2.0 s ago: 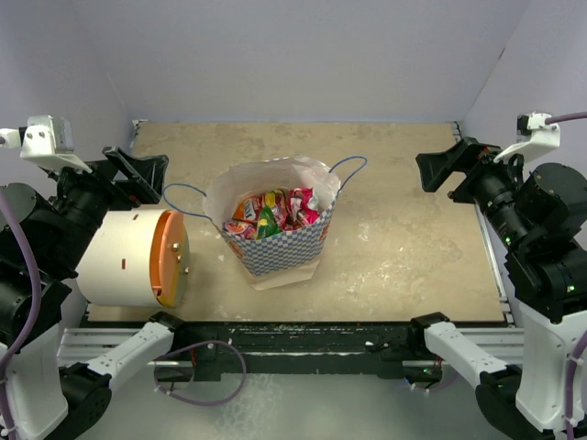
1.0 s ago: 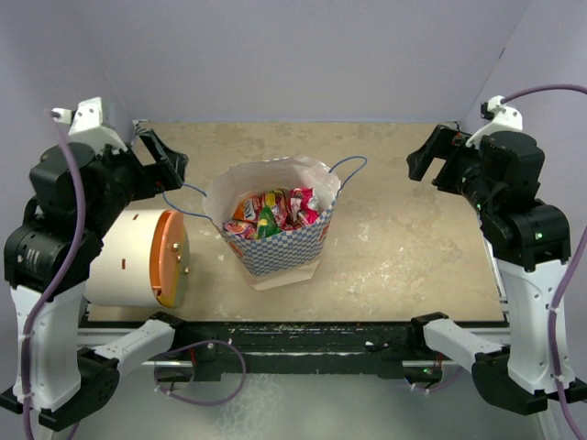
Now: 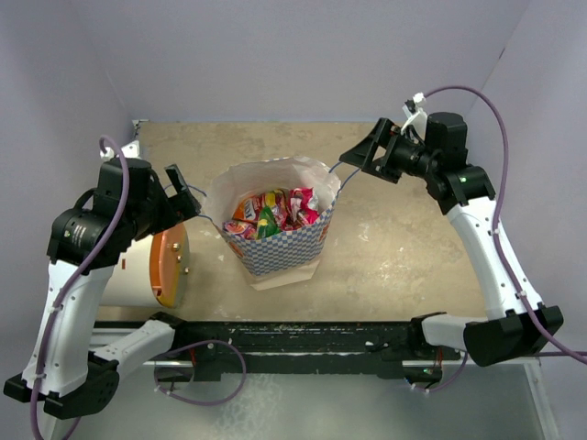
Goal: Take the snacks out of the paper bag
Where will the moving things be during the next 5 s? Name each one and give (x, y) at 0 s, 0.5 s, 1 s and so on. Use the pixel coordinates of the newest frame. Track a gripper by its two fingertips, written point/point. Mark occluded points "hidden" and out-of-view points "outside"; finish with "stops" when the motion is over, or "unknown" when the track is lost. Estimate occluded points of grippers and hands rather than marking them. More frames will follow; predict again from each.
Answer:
blue checkered paper bag: (272, 221) (272, 221) (272, 221) (271, 224) (267, 236) (270, 221) (271, 217) (273, 213) stops
red REAL chips bag: (302, 208) (302, 208) (301, 208) (298, 217) (289, 238) (290, 225) (295, 221) (297, 217) stops
green and yellow candy bag: (267, 223) (267, 223) (266, 223) (265, 228) (258, 248) (256, 225) (263, 226) stops
robot's left gripper: (163, 220)/(199, 204) (185, 209)/(212, 196) (201, 192)/(204, 191) (196, 180)/(196, 180) (208, 177)/(208, 177) (218, 144)/(218, 144) (227, 160)/(227, 160) (228, 156)/(228, 156) (229, 153)/(229, 153) stops
robot's right gripper: (343, 157)/(362, 166) (339, 166)/(347, 171) (340, 168)/(340, 168) (322, 179)/(322, 179) (327, 194)/(327, 194) (320, 183)/(320, 183) (322, 203)/(325, 204) (342, 172)/(374, 173) (297, 172)/(328, 167) (292, 203)/(318, 201) (296, 212)/(296, 212)

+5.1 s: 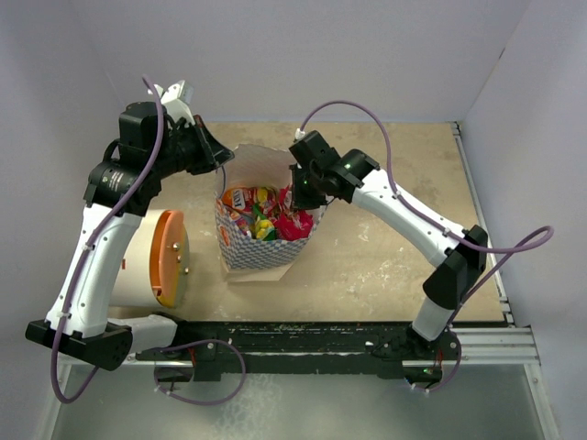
red REAL chips bag: (293, 215) (287, 197) (323, 135) (399, 128) (386, 155) (380, 162) (393, 165) stops
robot's left gripper: (233, 153)/(233, 153) (233, 155)/(233, 155) (231, 157)/(231, 157) (231, 156)/(231, 156) (239, 161)/(239, 161) (239, 160)/(239, 160) (239, 157)/(239, 157) (240, 162)/(240, 162) stops
robot's right gripper: (293, 207)/(293, 207) (282, 171)/(282, 171) (355, 89)/(355, 89) (402, 122)/(402, 122) (348, 131)/(348, 131) (407, 170)/(407, 170) (420, 184)/(427, 188) (417, 167)/(435, 175) (327, 195)/(343, 197) (321, 189)/(336, 192) (315, 176)/(328, 182)

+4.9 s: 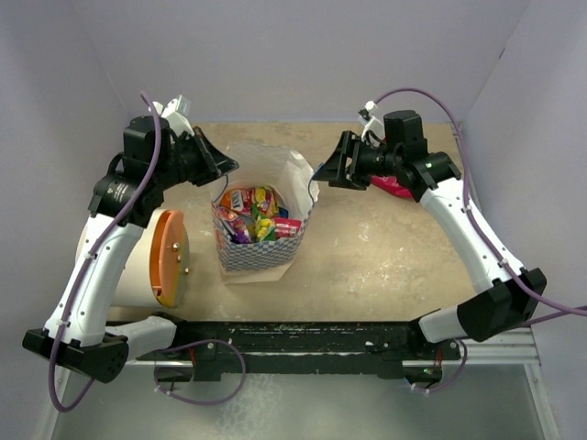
blue checkered paper bag: (262, 211) (264, 211) (269, 210) (270, 203) (253, 181) (256, 182) (270, 192) (280, 201) (280, 204) (280, 210) (284, 216)
green and yellow candy bag: (264, 229) (266, 227) (271, 223) (274, 211) (257, 198) (254, 198) (266, 207) (276, 216) (279, 216) (283, 218) (285, 223)
robot's left gripper: (237, 164)/(237, 164) (237, 163)/(237, 163) (233, 158)/(233, 158) (230, 103)/(230, 103) (217, 94)/(217, 94) (243, 129)/(243, 129) (309, 155)/(309, 155) (307, 161)/(307, 161) (306, 154)/(306, 154) (314, 157)/(314, 157) (319, 160)/(319, 160)
robot's right gripper: (315, 176)/(329, 182) (314, 173)/(327, 181) (320, 178)/(321, 178) (307, 164)/(307, 164) (293, 194)/(293, 194) (315, 233)/(315, 233) (333, 257)/(333, 257) (336, 219)/(356, 220) (296, 190)/(312, 189) (300, 221)/(316, 223) (292, 210)/(307, 214)

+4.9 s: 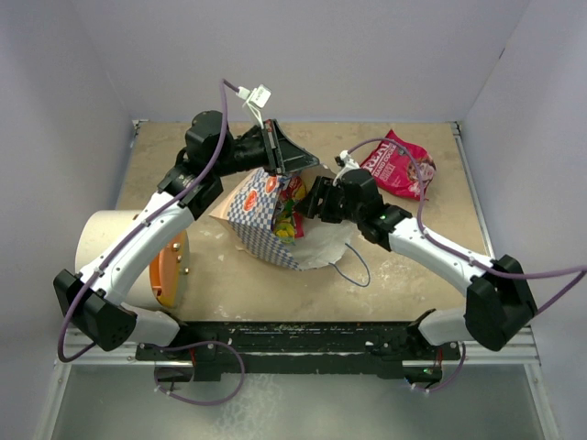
blue checkered paper bag: (284, 216) (279, 216) (278, 216) (277, 210) (278, 201) (279, 199) (282, 205) stops
green and yellow candy bag: (285, 223) (287, 223) (289, 222) (299, 220) (345, 172) (406, 131) (412, 140) (418, 163) (419, 167) stops
robot's left gripper: (318, 160)/(318, 160) (319, 161)/(319, 161) (319, 164)/(319, 164) (304, 163)/(304, 163) (294, 169)/(294, 169) (285, 180)/(285, 180) (294, 173)/(294, 173) (305, 164)/(305, 164) (300, 164)/(300, 164) (296, 169)/(296, 169) (303, 182)/(303, 182)
robot's right gripper: (296, 208)/(312, 211) (281, 218)/(295, 224) (280, 228)/(283, 229) (298, 226)/(299, 226) (337, 195)/(338, 195) (400, 136)/(402, 136) (409, 137)/(410, 137) (419, 164)/(419, 165) (420, 173)/(423, 177) (425, 176)/(438, 190) (357, 206)/(373, 212)

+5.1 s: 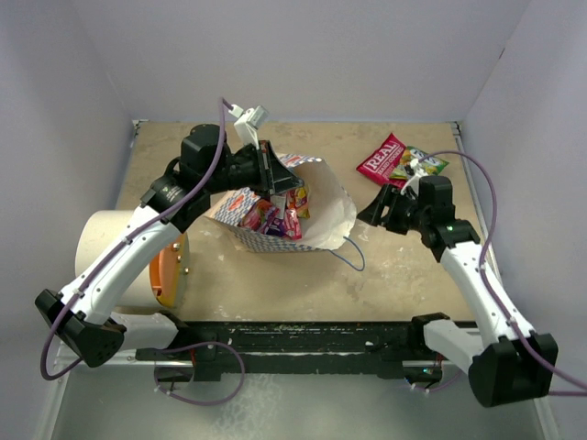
purple snack bag: (277, 202) (277, 202) (277, 202) (278, 202) (278, 202) (278, 202) (282, 201) (293, 204) (337, 185) (363, 125) (389, 138)
robot's left gripper: (303, 182)/(303, 182) (300, 176)/(300, 176) (298, 178)/(298, 178) (299, 174)/(299, 174) (300, 171)/(300, 171) (303, 171)/(303, 171) (298, 168)/(298, 168) (288, 168)/(288, 168) (282, 174)/(282, 174) (281, 179)/(281, 179) (283, 180)/(283, 180)
robot's right gripper: (359, 215)/(376, 220) (312, 225)/(327, 221) (281, 217)/(299, 213) (283, 211)/(297, 209) (285, 214)/(300, 217) (275, 203)/(288, 206) (278, 202)/(278, 202) (295, 195)/(295, 195) (344, 185)/(344, 185) (362, 118)/(362, 118) (412, 115)/(412, 115)

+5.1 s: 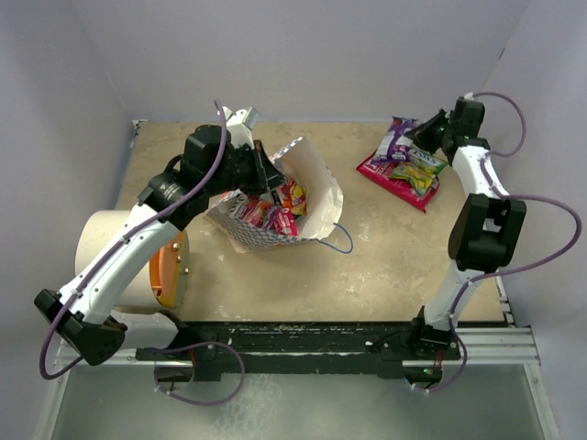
blue checkered paper bag: (276, 199) (276, 199) (276, 199) (276, 199) (278, 202) (272, 210) (261, 221) stops
purple snack bag: (396, 142) (398, 155) (396, 159) (393, 163) stops
robot's left gripper: (287, 179)/(287, 179) (288, 177)/(288, 177) (289, 177)/(289, 177) (290, 176)/(290, 176) (284, 168)/(284, 168) (271, 141)/(271, 141) (281, 162)/(281, 162) (280, 159)/(280, 159) (277, 156)/(277, 156) (282, 159)/(282, 159) (282, 164)/(282, 164)
robot's right gripper: (407, 135)/(407, 135) (410, 148)/(410, 148) (407, 157)/(408, 159) (411, 156)/(423, 168) (352, 205)/(365, 210) (306, 248)/(315, 253) (314, 251)/(325, 255) (327, 198)/(340, 196) (262, 229)/(277, 220) (262, 222)/(284, 215) (266, 202)/(280, 200)

